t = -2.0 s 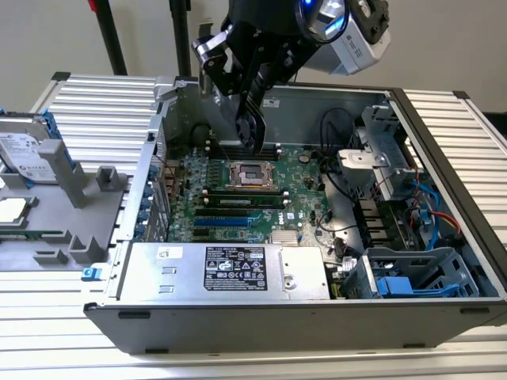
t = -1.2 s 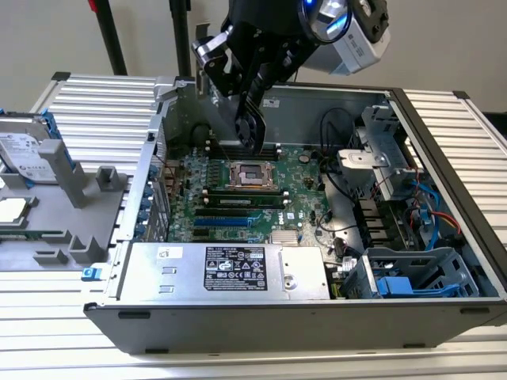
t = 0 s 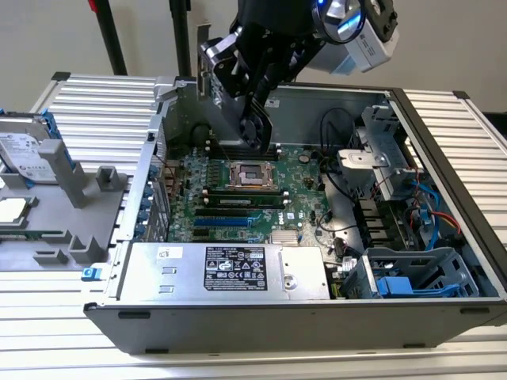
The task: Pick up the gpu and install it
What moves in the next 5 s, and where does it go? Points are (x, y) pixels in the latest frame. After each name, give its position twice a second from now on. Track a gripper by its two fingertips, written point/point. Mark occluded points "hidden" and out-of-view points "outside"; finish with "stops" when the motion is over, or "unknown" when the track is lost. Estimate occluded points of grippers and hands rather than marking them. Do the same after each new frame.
gripper: (247, 107)/(247, 107) (251, 108)/(251, 108) (254, 108)/(254, 108) (256, 108)/(256, 108) stops

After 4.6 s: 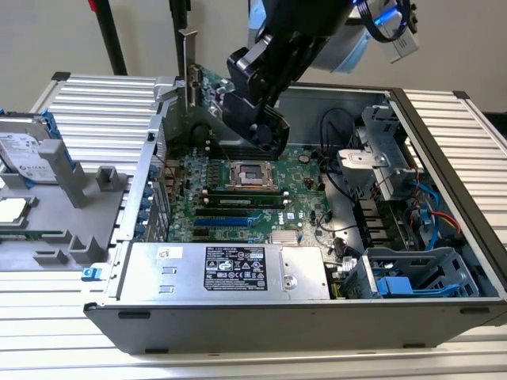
green graphics card with black cooler: (237, 108) (236, 109) (236, 111) (235, 112) (235, 113) (234, 114) (233, 116) stops

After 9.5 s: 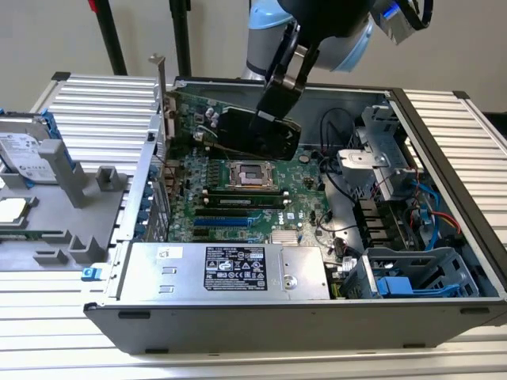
green graphics card with black cooler: (229, 126) (229, 128) (229, 130) (229, 131) (229, 132) (229, 133) (229, 134) stops

